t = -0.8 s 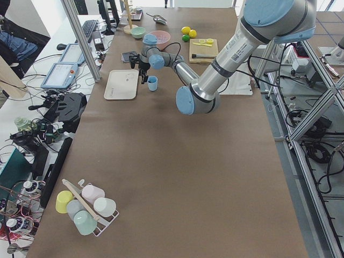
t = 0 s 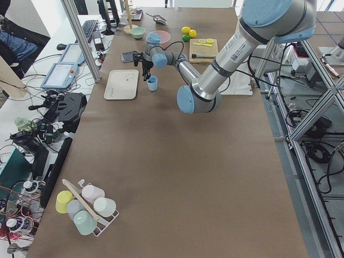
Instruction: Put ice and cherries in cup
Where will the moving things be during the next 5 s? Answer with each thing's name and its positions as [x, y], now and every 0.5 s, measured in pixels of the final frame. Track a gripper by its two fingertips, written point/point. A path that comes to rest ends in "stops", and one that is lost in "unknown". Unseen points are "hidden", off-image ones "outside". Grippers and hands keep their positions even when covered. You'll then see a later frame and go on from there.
robot's left gripper: [144, 80]/[143, 78] [142, 79]/[142, 77] [146, 78]/[145, 76] [148, 76]/[147, 73] [150, 76]/[149, 73] [149, 78]/[147, 69] [144, 89]/[143, 79] [138, 127]/[140, 112] [144, 176]/[148, 156] [154, 203]/[159, 182] [148, 203]/[154, 182]

